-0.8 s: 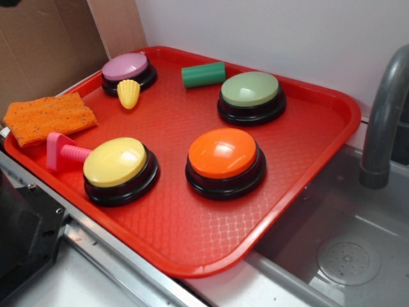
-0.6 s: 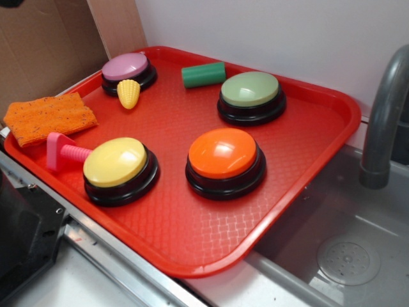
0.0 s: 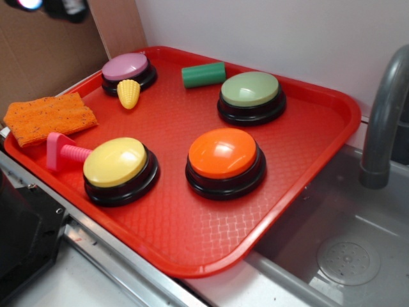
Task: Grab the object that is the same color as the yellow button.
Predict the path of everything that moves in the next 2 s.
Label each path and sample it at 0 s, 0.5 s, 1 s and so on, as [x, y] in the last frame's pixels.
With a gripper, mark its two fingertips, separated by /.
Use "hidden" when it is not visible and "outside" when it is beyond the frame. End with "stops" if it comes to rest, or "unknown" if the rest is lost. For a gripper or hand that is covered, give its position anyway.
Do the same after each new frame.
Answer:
yellow toy corn: [128, 93] [128, 93] [128, 93] [120, 95] [120, 95]
robot's right gripper: [38, 15]/[76, 23] [86, 51]/[130, 53] [88, 81]/[132, 77] [102, 100]/[143, 95] [110, 104]/[140, 98]

